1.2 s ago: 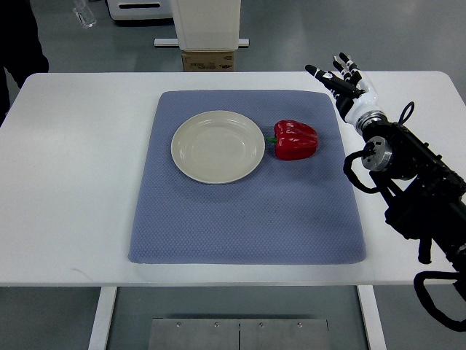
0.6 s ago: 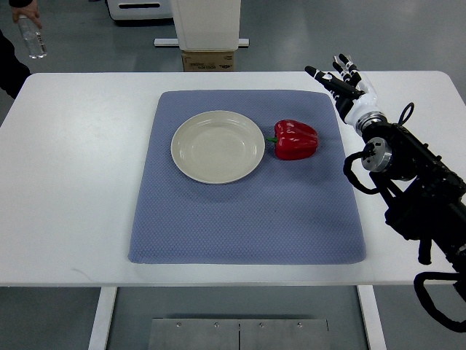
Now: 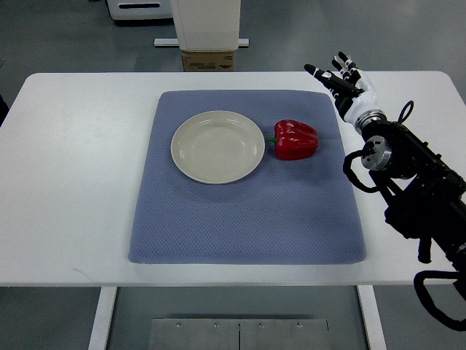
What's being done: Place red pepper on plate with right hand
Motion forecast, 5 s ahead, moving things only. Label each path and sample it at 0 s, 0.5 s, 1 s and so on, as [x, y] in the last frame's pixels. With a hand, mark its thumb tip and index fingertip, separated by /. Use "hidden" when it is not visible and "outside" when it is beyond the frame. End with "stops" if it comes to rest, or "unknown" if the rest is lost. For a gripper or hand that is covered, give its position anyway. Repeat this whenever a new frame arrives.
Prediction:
right robot hand: [306, 66]/[340, 52] [307, 66]/[341, 53] [308, 71]/[343, 58] [303, 76]/[337, 61] [286, 86]/[316, 61] [266, 100]/[289, 56] [267, 119]/[273, 61] [271, 140]/[262, 81] [277, 160]/[255, 103] [286, 162]/[264, 112] [293, 158]/[273, 116]

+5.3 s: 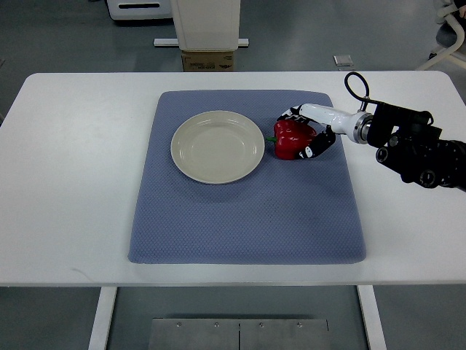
red bell pepper: [294, 140] [294, 133] [285, 114] [265, 109] [241, 120] [218, 131] [212, 141] [215, 150] [217, 154] stops
right robot hand: [298, 156]/[278, 119] [296, 149]/[279, 113] [286, 130]/[271, 92] [267, 126]/[250, 86] [244, 138]/[226, 97] [221, 149]/[202, 109] [215, 159]/[197, 118] [220, 169]/[200, 117] [219, 149]/[206, 85] [226, 104]/[237, 44] [268, 69]/[299, 29]

